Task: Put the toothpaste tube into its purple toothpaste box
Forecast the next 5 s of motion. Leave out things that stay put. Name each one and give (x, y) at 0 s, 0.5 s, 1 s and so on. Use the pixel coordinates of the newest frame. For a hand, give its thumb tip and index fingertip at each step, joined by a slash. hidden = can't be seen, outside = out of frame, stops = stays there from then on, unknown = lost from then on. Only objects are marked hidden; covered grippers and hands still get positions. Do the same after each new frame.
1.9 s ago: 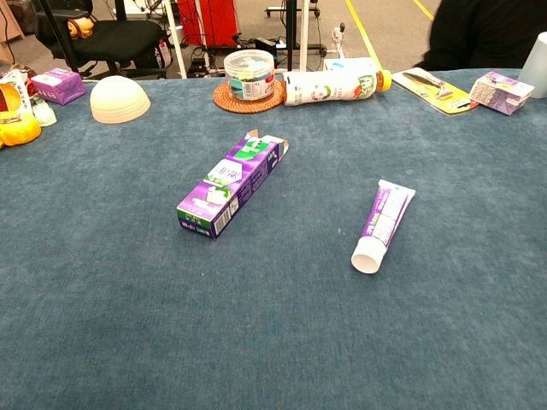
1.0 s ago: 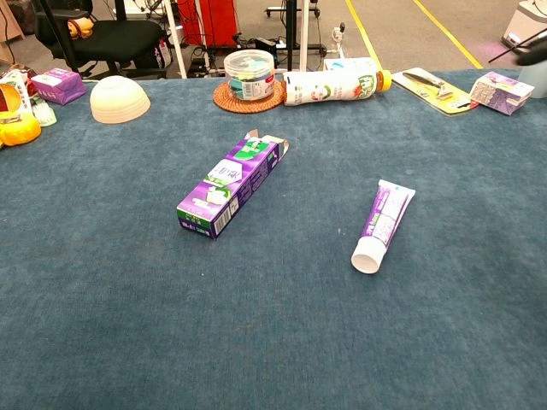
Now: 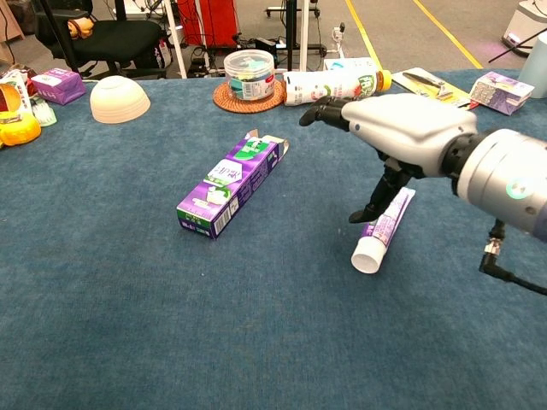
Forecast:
purple and white toothpaste tube: (384, 225) (384, 225) (385, 227) (385, 227) (385, 227) (385, 227) (370, 220) (364, 212) stops
right robot hand: (350, 220)/(301, 123) (330, 225)/(287, 135) (362, 231)/(319, 155) (415, 237)/(366, 149) (426, 230)/(368, 142) (400, 266)/(338, 178) (345, 249)/(289, 158) (335, 217)/(294, 131) (367, 230)/(331, 164) (386, 239)/(357, 192) (381, 226)/(364, 196)

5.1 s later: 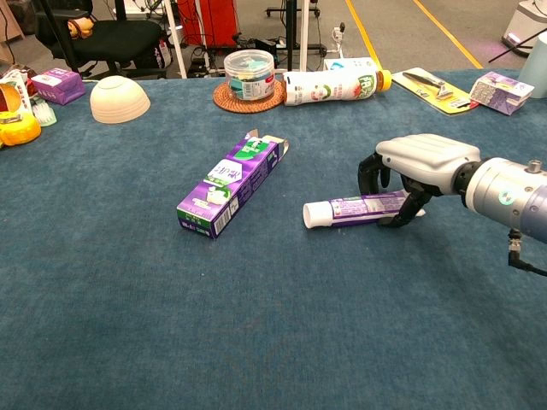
purple and white toothpaste tube: (362, 210) (377, 187) (428, 159) (467, 146) (490, 138) (501, 133) (491, 132) (502, 126) (511, 120) (505, 120) (498, 121)
purple toothpaste box: (232, 184) (232, 184) (232, 184) (232, 184) (232, 184) (219, 173) (209, 164) (209, 164) (209, 165) (198, 146) (172, 134)
left robot hand: outside outside outside (138, 196)/(163, 94) (212, 205)/(230, 114) (208, 193)/(221, 113) (181, 178)/(206, 103) (194, 181)/(219, 113) (185, 193)/(197, 145) (175, 176)/(191, 125) (142, 166)/(170, 111)
right robot hand: (379, 223)/(366, 196) (391, 201)/(381, 175) (441, 173)/(432, 147) (478, 160)/(471, 133) (500, 153)/(495, 126) (510, 147)/(505, 121) (501, 147)/(496, 119) (512, 141)/(508, 114) (522, 135)/(519, 108) (517, 136)/(513, 108) (511, 137)/(506, 107)

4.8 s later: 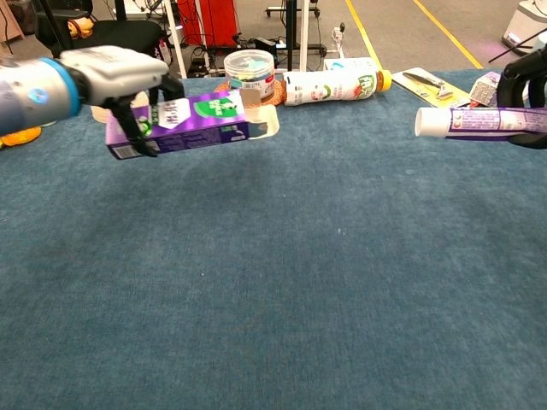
purple and white toothpaste tube: (497, 124) (500, 116) (507, 129) (511, 137) (487, 141) (466, 143) (455, 148) (451, 158) (436, 164) (413, 163) (393, 162)
purple toothpaste box: (184, 124) (155, 149) (187, 171) (241, 168) (266, 161) (284, 159) (296, 160) (300, 164) (304, 167) (310, 167) (310, 168)
left robot hand: (156, 155)/(179, 102) (121, 181)/(156, 125) (147, 205)/(188, 146) (192, 199)/(239, 136) (217, 193)/(263, 131) (234, 190)/(281, 128) (245, 190)/(292, 129) (249, 191)/(296, 131) (255, 192)/(298, 134) (263, 195)/(303, 137) (269, 202)/(306, 141)
right robot hand: (509, 139)/(505, 110) (514, 133)/(508, 102) (524, 147)/(515, 113) (534, 155)/(522, 120) (511, 159)/(498, 122) (488, 161)/(475, 125) (476, 166)/(463, 131) (471, 175)/(456, 141) (451, 182)/(435, 148) (425, 184)/(406, 149) (410, 183)/(389, 149)

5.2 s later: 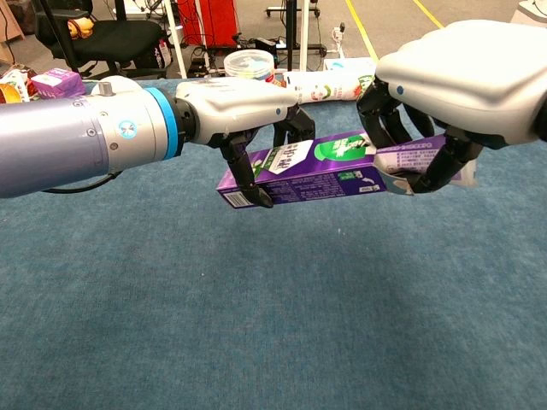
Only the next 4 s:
purple and white toothpaste tube: (385, 162) (377, 167) (361, 167) hidden hidden hidden hidden hidden hidden
purple toothpaste box: (309, 168) (323, 170) (332, 159) (317, 148) (262, 158) (254, 180) (256, 185) stops
left robot hand: (271, 206)/(307, 143) (283, 210)/(312, 146) (290, 205)/(310, 138) (276, 191)/(296, 125) (228, 188)/(252, 134) (220, 200)/(249, 153) (188, 176)/(237, 89) (136, 139)/(181, 38) outside
right robot hand: (407, 182)/(385, 149) (400, 170)/(360, 112) (431, 149)/(372, 50) (528, 153)/(494, 48) (545, 140)/(517, 36) (545, 157)/(522, 54) (545, 149)/(532, 46) (545, 132)/(542, 31) outside

